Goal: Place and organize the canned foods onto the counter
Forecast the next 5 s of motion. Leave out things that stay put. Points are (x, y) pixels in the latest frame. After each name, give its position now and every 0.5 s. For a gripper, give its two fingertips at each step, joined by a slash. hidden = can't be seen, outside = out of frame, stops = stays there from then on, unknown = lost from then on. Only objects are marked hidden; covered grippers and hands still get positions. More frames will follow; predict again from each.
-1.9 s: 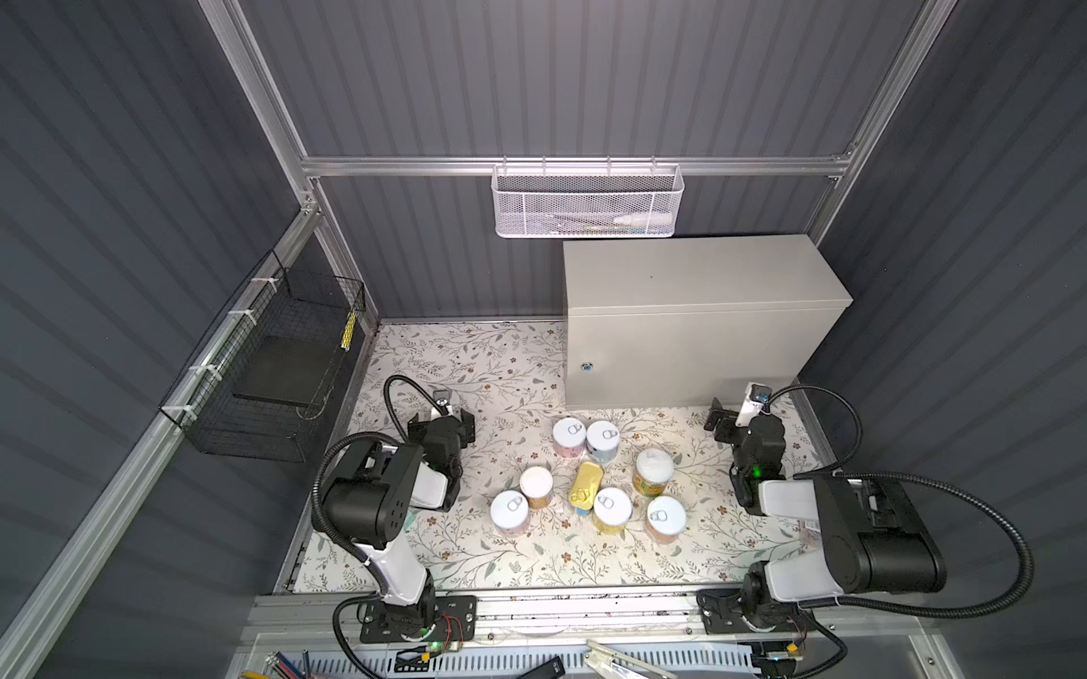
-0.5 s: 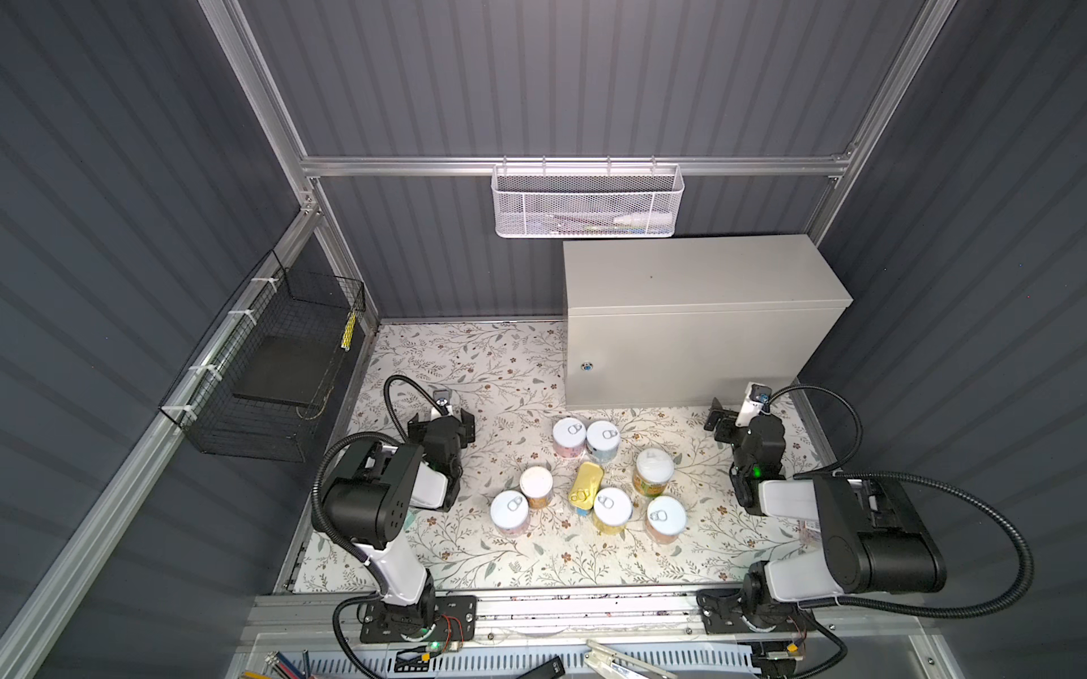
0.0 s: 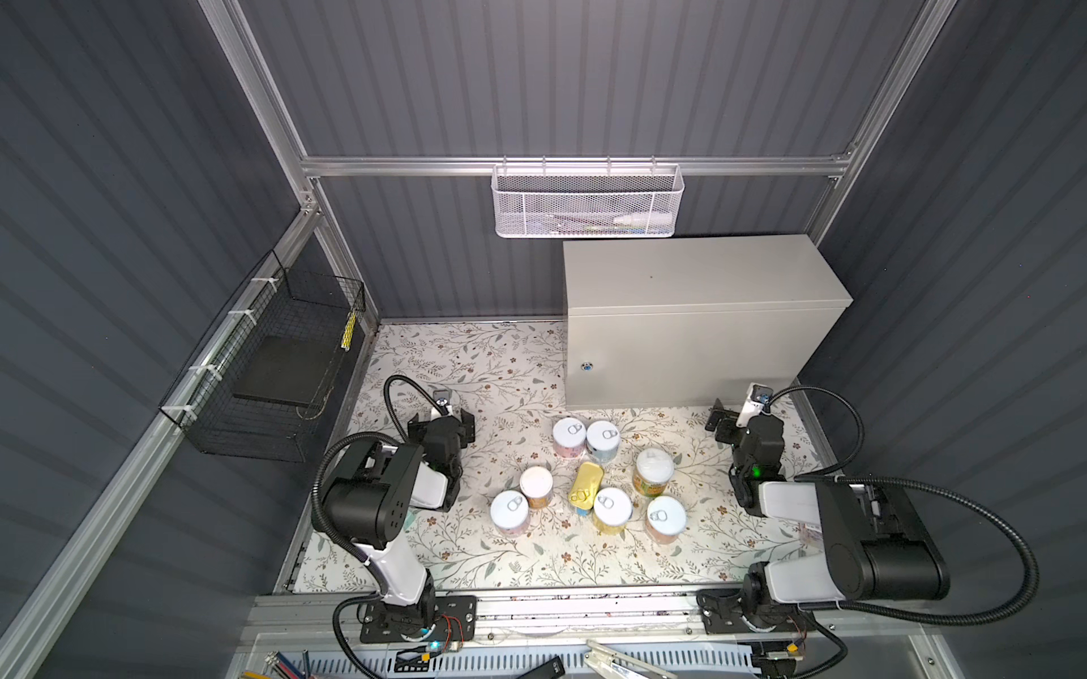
robot's left gripper: (418, 416)/(459, 411) (418, 416)/(459, 411) (417, 415)/(458, 410) (409, 404)/(452, 395) (421, 383)/(468, 375) (459, 410)/(506, 409) (496, 428)/(541, 436) (508, 430)/(553, 440) (513, 434)/(557, 449) (541, 439)/(579, 465) (572, 453)/(602, 487)
robot's right gripper: (721, 397)/(764, 405) (720, 386)/(764, 395) (716, 387)/(759, 398) (698, 416)/(741, 422) (658, 455)/(699, 453) (642, 468)/(682, 467) (638, 464)/(677, 466) (636, 468)/(670, 468) (637, 468)/(667, 468) (629, 457)/(658, 454) (622, 452)/(641, 449)

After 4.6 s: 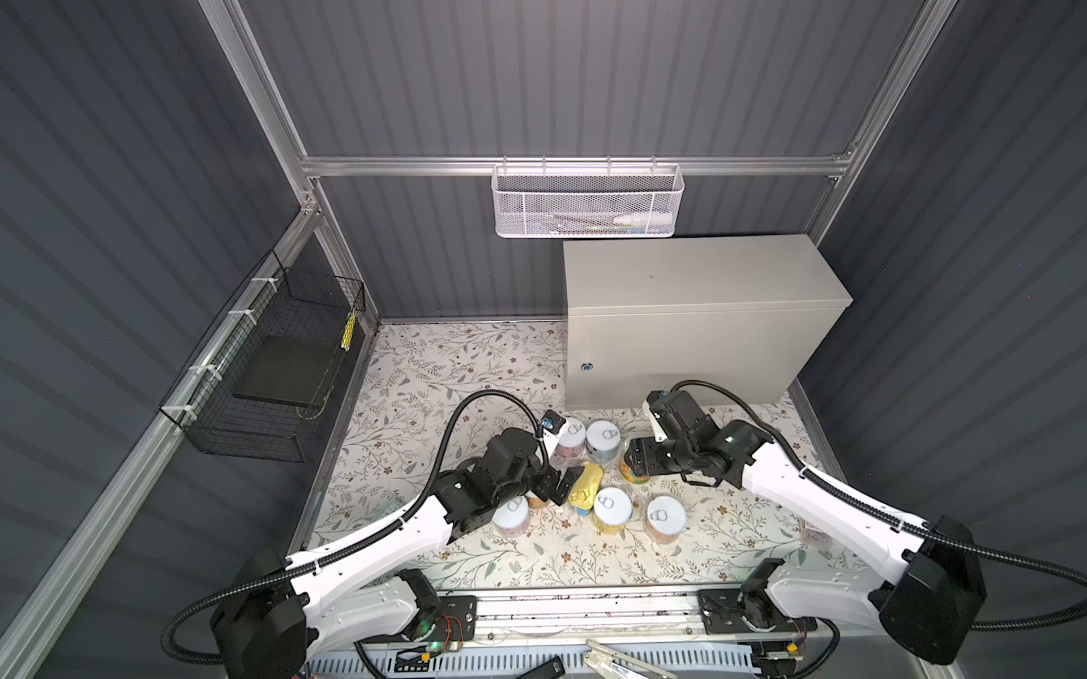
tall yellow-orange can with white lid: (637, 460) (632, 465) (628, 470) (624, 474) (622, 470) (621, 464) (622, 462) (622, 460) (619, 460) (613, 464) (608, 464)
robot's left gripper: (547, 442)/(583, 470) (576, 453)/(605, 487) (564, 439)/(596, 474) (551, 448)/(585, 478) (544, 450)/(580, 478) (539, 454)/(575, 480) (539, 456)/(576, 481) (548, 457)/(582, 485) (568, 457)/(598, 490) (583, 450)/(610, 486) (598, 449)/(622, 485)
robot's right gripper: (627, 455)/(656, 452) (622, 449)/(639, 447) (619, 463)/(650, 461) (605, 472)/(639, 468) (603, 464)/(633, 461) (602, 455)/(636, 452) (606, 458)/(638, 454) (610, 453)/(642, 450) (608, 457)/(639, 453) (599, 463)/(627, 458) (597, 466)/(623, 462)

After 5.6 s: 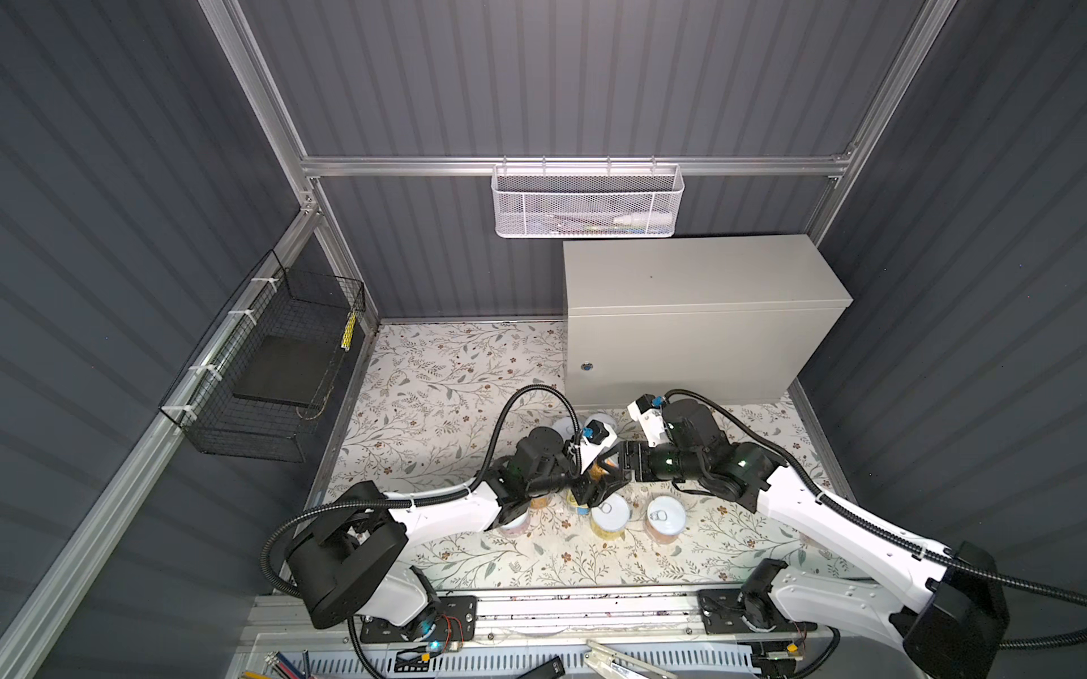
tall yellow-orange can with white lid: (608, 462) (605, 450) (618, 409) (657, 339) (695, 277) (617, 241) (594, 237) (591, 239) stops
robot's left gripper: (608, 449)/(627, 478) (597, 441)/(620, 466) (602, 409)/(628, 433) (658, 327)/(687, 352) (679, 263)/(709, 289) (594, 228)/(624, 243) (585, 229)/(612, 242) (571, 220)/(606, 239) (558, 212)/(597, 230) (530, 241)/(573, 249) (498, 306)/(543, 310)
robot's right gripper: (599, 460)/(623, 459) (601, 456)/(629, 453) (630, 464)/(656, 457) (647, 473)/(671, 466) (652, 484)/(676, 477) (650, 486)/(677, 481) (636, 480)/(665, 476) (634, 473)/(664, 472) (644, 473)/(676, 474) (657, 486)/(694, 488) (656, 489)/(694, 492)

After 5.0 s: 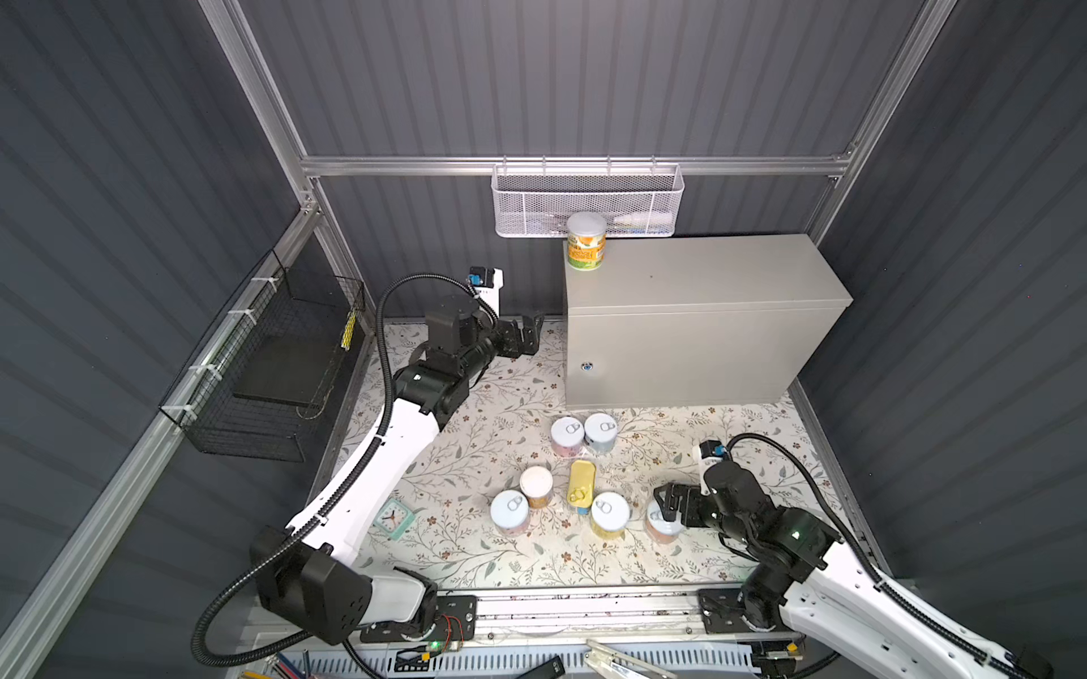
peach-colored pull-tab can: (664, 519) (664, 519) (664, 519) (664, 519) (662, 520) (659, 521) (657, 521) (655, 515) (639, 482) (621, 458) (607, 455)
robot's left gripper: (497, 311)/(542, 316) (491, 376)/(534, 380) (527, 404)/(566, 414) (526, 418)/(563, 430) (530, 417)/(567, 430) (530, 418)/(566, 432) (531, 421)/(567, 434) (537, 422)/(570, 440) (546, 428)/(576, 452) (556, 427)/(581, 458) (565, 431)/(586, 465)
robot's right gripper: (655, 490)/(693, 492) (648, 491)/(688, 493) (647, 499)/(687, 502) (646, 503)/(682, 508) (637, 504)/(675, 508) (637, 511)/(672, 512) (637, 515)/(671, 515) (634, 510)/(667, 510) (616, 474)/(648, 474) (600, 456)/(631, 453) (590, 449)/(619, 445)

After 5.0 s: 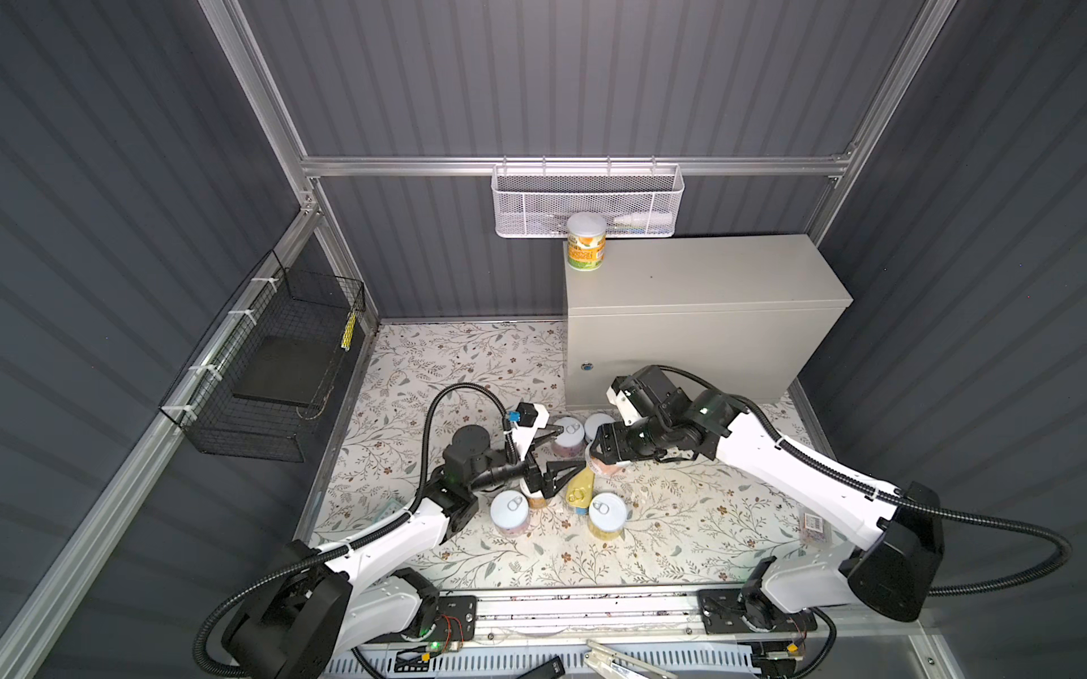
peach-colored pull-tab can: (608, 455) (602, 454) (605, 453) (604, 453) (603, 450) (602, 444) (603, 439) (606, 435) (609, 431) (610, 416) (610, 382)
robot's left gripper: (565, 431)/(585, 464) (576, 442)/(597, 475) (589, 439)/(610, 474) (597, 438)/(618, 473) (601, 440)/(618, 468) (600, 437)/(618, 464) (598, 436)/(616, 460) (601, 432)/(620, 454) (604, 433)/(623, 453) (602, 416)/(623, 436) (600, 381)/(626, 400)
robot's right gripper: (591, 449)/(620, 446) (588, 449)/(616, 445) (592, 452)/(617, 449) (591, 451)/(615, 448) (588, 449)/(611, 446) (587, 447)/(612, 444) (590, 448)/(619, 446) (613, 462)/(645, 460) (623, 468)/(655, 468) (633, 465)/(665, 465) (639, 472)/(671, 471)

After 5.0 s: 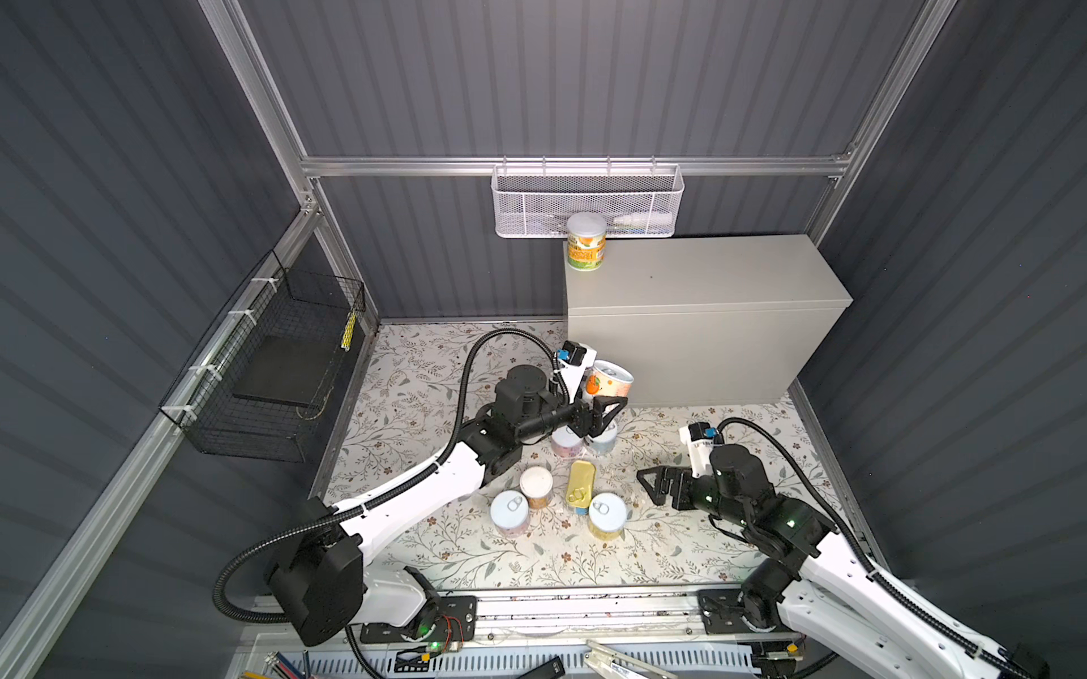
peach-colored pull-tab can: (610, 382) (620, 332) (634, 294) (631, 279) (603, 265) (603, 272) stops
robot's left gripper: (600, 381)/(626, 400) (612, 338)/(640, 356) (627, 279)/(659, 302) (612, 272)/(643, 292) (590, 262)/(621, 278) (590, 268)/(621, 282) (581, 264)/(621, 283) (579, 268)/(620, 286) (569, 259)/(611, 279) (584, 268)/(623, 288) (583, 267)/(622, 289)

